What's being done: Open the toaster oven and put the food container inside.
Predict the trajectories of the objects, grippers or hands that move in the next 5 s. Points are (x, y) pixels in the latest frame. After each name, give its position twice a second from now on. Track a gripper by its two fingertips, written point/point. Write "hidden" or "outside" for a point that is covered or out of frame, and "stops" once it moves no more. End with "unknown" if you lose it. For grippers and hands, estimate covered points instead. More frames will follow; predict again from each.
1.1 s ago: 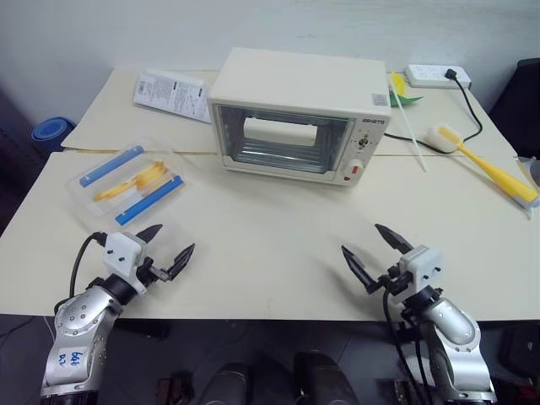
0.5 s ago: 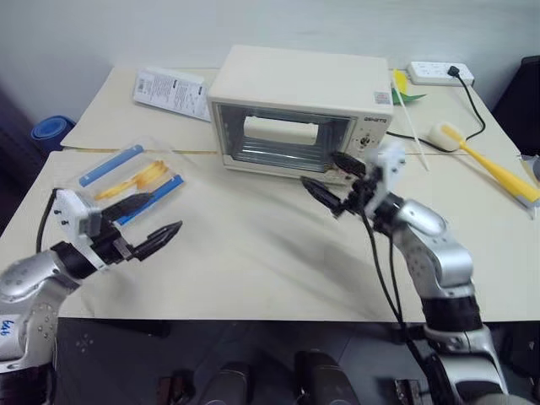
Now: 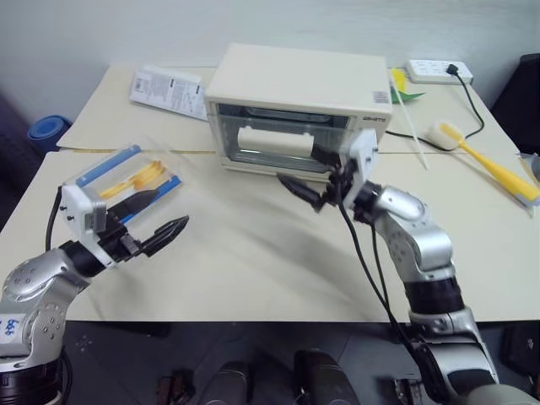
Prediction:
glass toaster oven door with white handle: (277, 142) (270, 179) (266, 199) (267, 207) (279, 207) (268, 206) stops
clear food container with blue clips: (126, 183) (123, 184) (120, 185) (121, 184) (138, 180) (124, 183) (136, 181) (208, 175) (272, 191) (274, 171) (276, 150)
left gripper: (159, 191)/(189, 217) (176, 191)/(196, 207) (197, 206)/(205, 212) (136, 224)/(151, 224) (26, 237)/(59, 226) (94, 193)/(98, 199) (98, 194)/(102, 200) (165, 166)/(168, 170) (230, 165)/(233, 169) (236, 161)/(238, 165) (241, 157)/(244, 160)
right gripper: (277, 175)/(303, 147) (294, 218)/(318, 184) (318, 233)/(343, 198) (310, 221)/(334, 179) (291, 241)/(308, 194) (289, 237)/(308, 191) (291, 235)/(311, 189) (301, 242)/(321, 199) (303, 247)/(326, 207) (300, 218)/(316, 191) (298, 188)/(306, 176)

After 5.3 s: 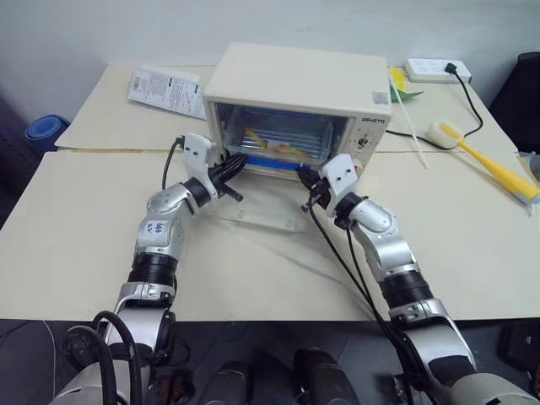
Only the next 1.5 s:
glass toaster oven door with white handle: (268, 205) (266, 206) (272, 166) (279, 139)
left gripper: (245, 154)/(247, 158) (197, 185)/(201, 215) (158, 203)/(169, 240) (152, 219)/(167, 251)
right gripper: (296, 170)/(300, 167) (319, 211)/(321, 208) (329, 190)/(333, 186) (333, 170)/(337, 166)

